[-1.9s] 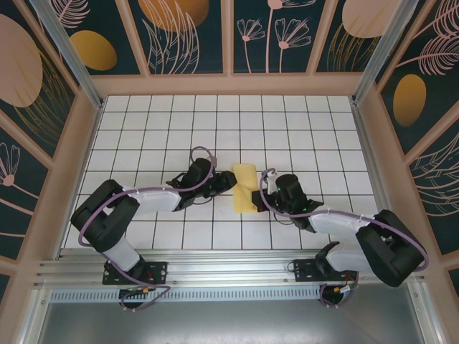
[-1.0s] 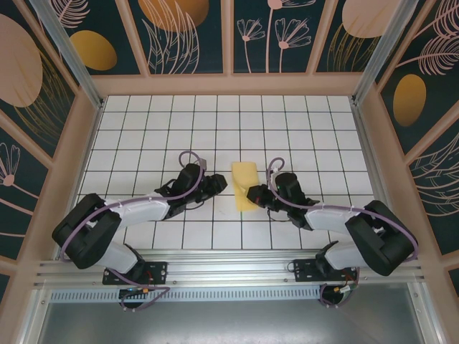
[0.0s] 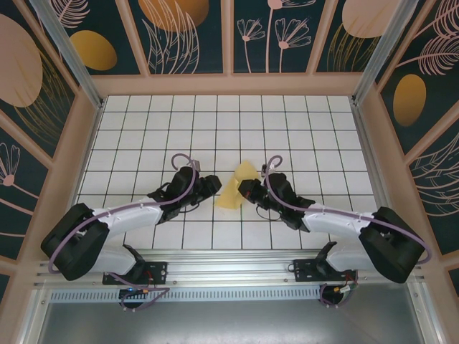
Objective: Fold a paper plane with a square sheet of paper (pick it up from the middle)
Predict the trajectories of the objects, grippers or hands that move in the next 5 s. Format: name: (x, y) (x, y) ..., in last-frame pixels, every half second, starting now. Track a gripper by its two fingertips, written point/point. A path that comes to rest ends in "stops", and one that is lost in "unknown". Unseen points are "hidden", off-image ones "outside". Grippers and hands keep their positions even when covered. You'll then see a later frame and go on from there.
robot's left gripper: (212, 186)/(219, 182) (221, 196)/(226, 193) (230, 202)/(233, 201) (234, 203)/(236, 202) (234, 203)/(237, 202) (234, 203)/(237, 202) (234, 203)/(237, 202) (234, 203)/(237, 202) (240, 197)/(244, 195) stops
robot's right gripper: (239, 185)/(239, 185) (242, 197)/(242, 197) (242, 198)/(242, 198) (246, 199)/(247, 199) (255, 195)/(255, 195) (254, 194)/(254, 194) (253, 192)/(253, 192) stops

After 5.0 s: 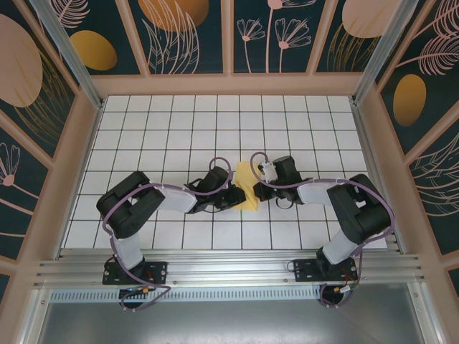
robot's left gripper: (241, 200)/(245, 198) (241, 200)/(245, 198) (241, 200)/(245, 198) (238, 186)/(243, 183) (246, 178)/(251, 174) (245, 183)/(250, 180) stops
robot's right gripper: (254, 190)/(255, 190) (254, 187)/(254, 187) (253, 187)/(254, 187) (253, 187)/(253, 187) (253, 187)/(253, 187) (253, 187)/(253, 187) (253, 184)/(258, 183) (253, 189)/(254, 189) (247, 194)/(248, 195) (250, 198)/(251, 199) (252, 201)/(253, 201)

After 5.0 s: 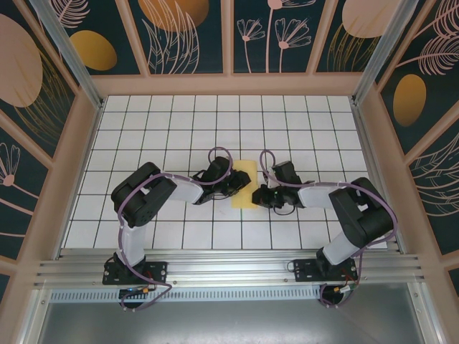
robot's left gripper: (245, 184)/(249, 180) (246, 184)/(250, 181) (246, 184)/(250, 181) (246, 184)/(250, 181) (248, 183)/(253, 179) (247, 186)/(253, 182) (248, 190)/(253, 187) (245, 188)/(250, 184) (240, 183)/(247, 179) (229, 175)/(237, 171) (214, 162)/(234, 153)

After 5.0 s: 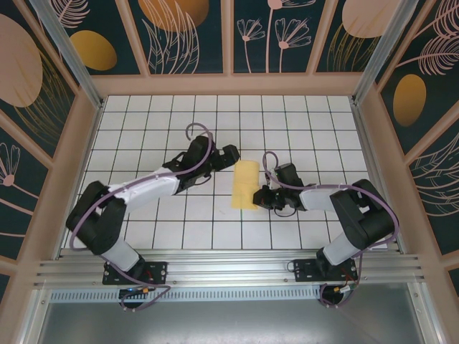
robot's left gripper: (214, 162)/(235, 153) (193, 170)/(216, 163) (197, 174)/(218, 170) (198, 170)/(218, 164) (215, 158)/(233, 148) (215, 152)/(232, 139) (215, 148)/(232, 135) (213, 146)/(229, 132) (214, 158)/(230, 148) (211, 168)/(227, 160) (200, 172)/(214, 164)

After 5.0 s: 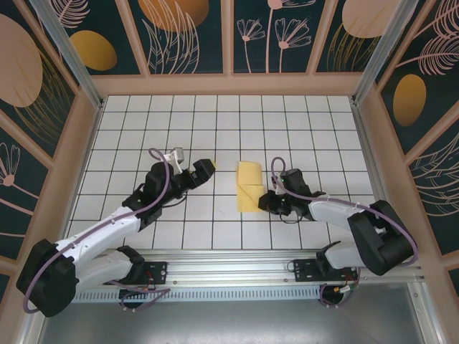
robot's left gripper: (200, 173)/(214, 164) (246, 167)/(259, 162) (266, 162)/(280, 158) (256, 174)/(270, 170) (256, 174)/(270, 170) (248, 171)/(258, 168) (249, 185)/(255, 182) (245, 187)/(251, 184) stops

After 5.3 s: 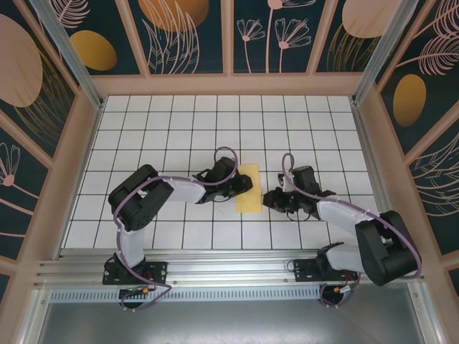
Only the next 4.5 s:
yellow folded paper: (248, 188) (248, 188) (248, 188) (247, 188) (250, 181) (262, 179) (257, 186) (248, 190) stops
robot's left gripper: (245, 187)/(250, 185) (244, 187)/(252, 183) (243, 185)/(251, 182) (242, 185)/(251, 182) (229, 174)/(241, 168) (190, 172)/(209, 162) (163, 179)/(181, 165) (168, 181)/(186, 168) (226, 171)/(234, 167) (238, 178)/(246, 174)
robot's right gripper: (262, 202)/(264, 203) (258, 193)/(264, 196) (256, 193)/(260, 195) (253, 190)/(256, 192) (256, 188)/(256, 188) (266, 177)/(266, 177) (250, 195)/(253, 194) (226, 194)/(238, 193) (241, 197)/(241, 197) (236, 206)/(237, 207)

